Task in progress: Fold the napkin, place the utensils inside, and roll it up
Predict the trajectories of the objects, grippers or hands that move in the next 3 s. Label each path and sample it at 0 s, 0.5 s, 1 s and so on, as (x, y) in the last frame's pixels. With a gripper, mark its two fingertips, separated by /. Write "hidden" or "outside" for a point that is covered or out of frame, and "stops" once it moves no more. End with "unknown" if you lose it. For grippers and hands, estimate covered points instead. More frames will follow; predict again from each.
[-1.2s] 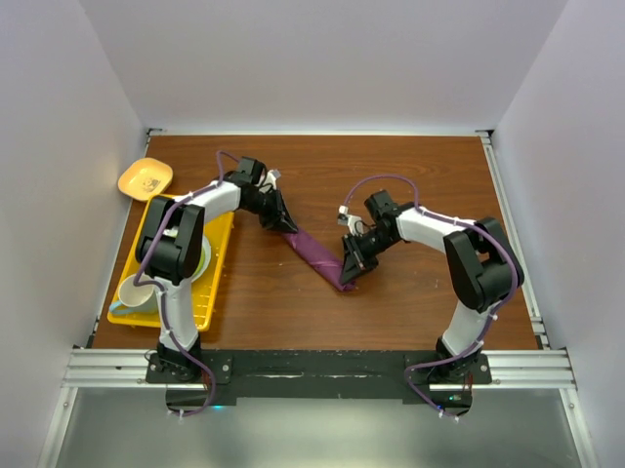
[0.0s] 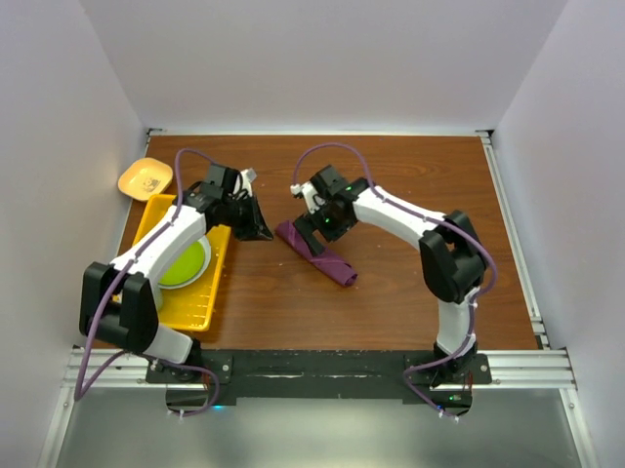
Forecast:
rolled purple napkin: (316, 254) (316, 254) (321, 250) (349, 239) (402, 235) (433, 241) (433, 241)
robot's left gripper: (272, 238)/(272, 238) (266, 247)/(267, 247) (266, 247)/(267, 247) (266, 248)/(267, 248) (269, 251)/(269, 250) (272, 252)/(272, 252) (270, 249)/(276, 247)
robot's right gripper: (313, 254)/(335, 236) (303, 256)/(323, 235) (302, 252)/(317, 240) (336, 225)/(352, 223) (402, 218)/(419, 222) (428, 229)/(452, 239) (384, 216)/(416, 222)

